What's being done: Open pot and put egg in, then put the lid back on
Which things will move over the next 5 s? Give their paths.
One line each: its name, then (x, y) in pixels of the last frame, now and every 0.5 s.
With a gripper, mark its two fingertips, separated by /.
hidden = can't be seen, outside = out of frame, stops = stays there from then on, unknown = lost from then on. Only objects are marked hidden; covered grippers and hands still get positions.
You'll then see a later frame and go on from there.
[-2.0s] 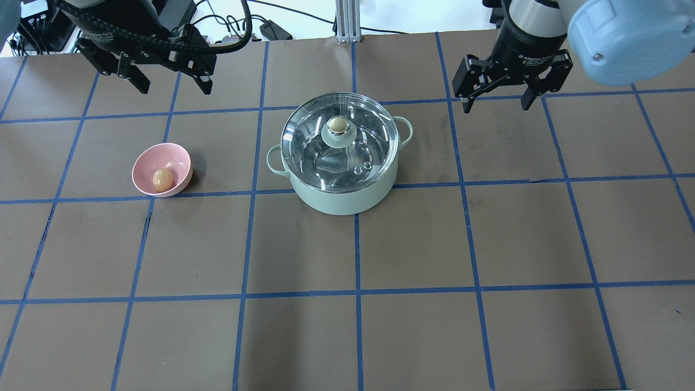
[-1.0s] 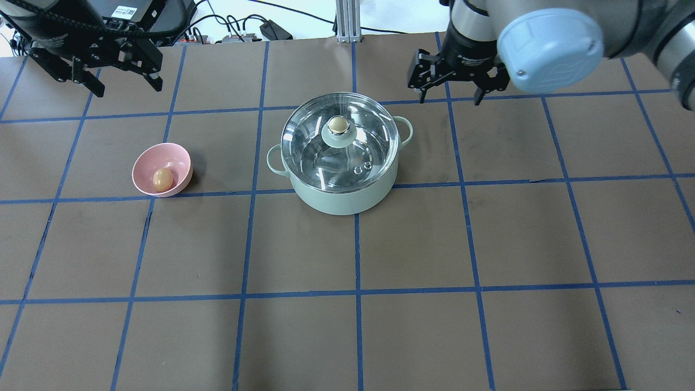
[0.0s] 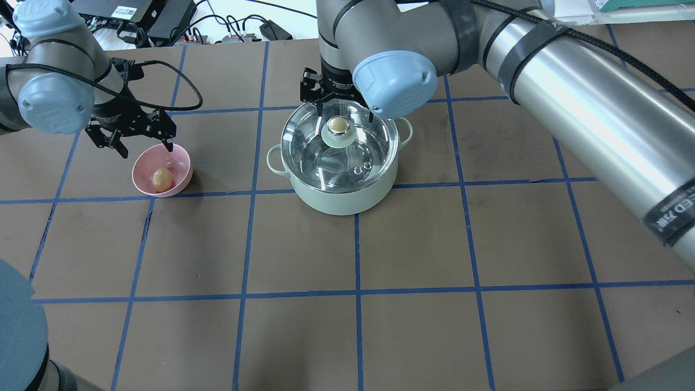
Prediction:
glass pot lid: (339, 142) (339, 142) (339, 142) (340, 137) (366, 119) (432, 102) (485, 97) (501, 98) (506, 100) (509, 102) (510, 105)
robot's left gripper: (130, 160)/(171, 154) (137, 164)/(176, 157) (143, 169)/(181, 163) (145, 172)/(182, 168) (146, 173)/(183, 170) (147, 173)/(184, 172) (148, 173)/(184, 172) (148, 174)/(184, 173) (152, 176)/(184, 175) (161, 178)/(177, 178) (153, 170)/(171, 169)
robot's right gripper: (319, 119)/(365, 125) (317, 129)/(361, 134) (323, 134)/(356, 138) (328, 131)/(351, 134) (342, 110)/(367, 113) (421, 86)/(448, 87) (484, 83)/(512, 84) (495, 85)/(524, 85) (496, 86)/(525, 86) (500, 89)/(529, 88) (501, 92)/(530, 91)

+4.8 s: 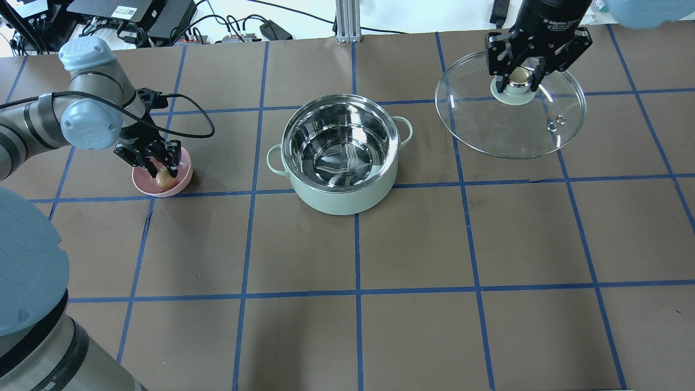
glass pot lid: (510, 104) (510, 106) (511, 107) (512, 108) (513, 109) (512, 110) (510, 111) (509, 113) (505, 112) (482, 112) (460, 113)
brown egg: (165, 177) (155, 158) (201, 135) (250, 123) (326, 133) (345, 142) (346, 149) (346, 155) (338, 153) (341, 153) (344, 153)
robot's left gripper: (158, 175)/(175, 175) (146, 157)/(165, 156) (184, 132)/(204, 129) (265, 120)/(286, 115) (331, 132)/(350, 127) (336, 150)/(354, 145) (336, 152)/(354, 147) (327, 152)/(362, 142) (324, 144)/(363, 133) (305, 142)/(351, 130) (277, 164)/(331, 151)
robot's right gripper: (501, 91)/(530, 90) (501, 93)/(530, 92) (501, 96)/(530, 94) (502, 96)/(531, 95) (502, 96)/(531, 95) (502, 97)/(531, 96) (500, 100)/(529, 98) (500, 101)/(529, 100) (497, 101)/(526, 100) (493, 101)/(521, 100) (472, 98)/(500, 98)

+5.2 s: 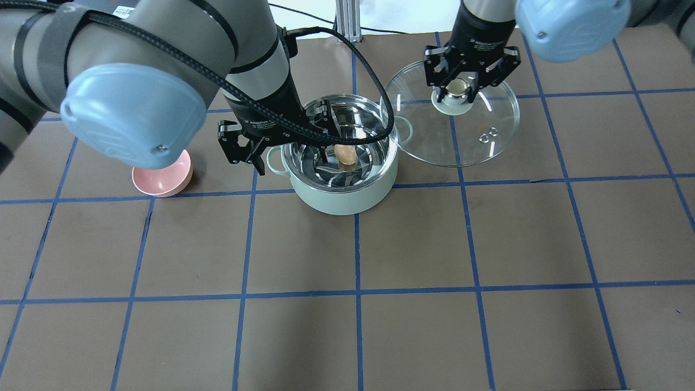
glass pot lid: (451, 113) (394, 122) (365, 121) (340, 132) (338, 135) (338, 137) (339, 140) stops
robot's left gripper: (267, 170)/(323, 158) (193, 150)/(252, 143) (154, 144)/(213, 141) (136, 142)/(197, 142) (133, 138)/(194, 139) (128, 136)/(190, 135) (129, 136)/(190, 134) (138, 134)/(198, 131) (137, 129)/(198, 126) (133, 123)/(194, 121) (129, 123)/(190, 121)
robot's right gripper: (448, 100)/(475, 101) (387, 109)/(413, 111) (343, 113)/(368, 116) (327, 122)/(351, 125) (327, 128)/(351, 130) (328, 131)/(352, 133) (328, 131)/(351, 133) (329, 132)/(352, 134) (329, 136)/(352, 138) (328, 138)/(351, 140) (321, 129)/(362, 131)

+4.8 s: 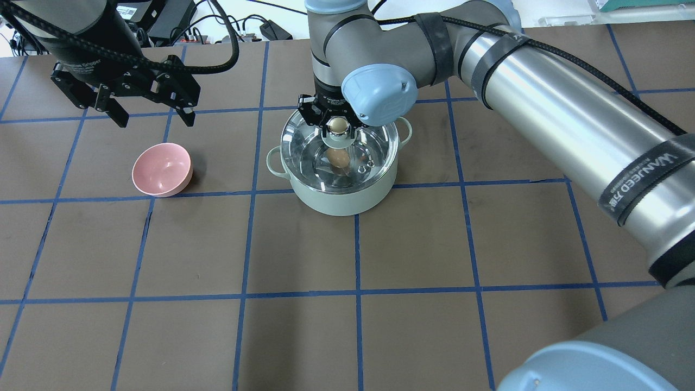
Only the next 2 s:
robot's right gripper: (325, 134)/(355, 135) (337, 117)/(385, 118) (436, 84)/(491, 84) (489, 88)/(546, 83) (490, 90)/(547, 85)

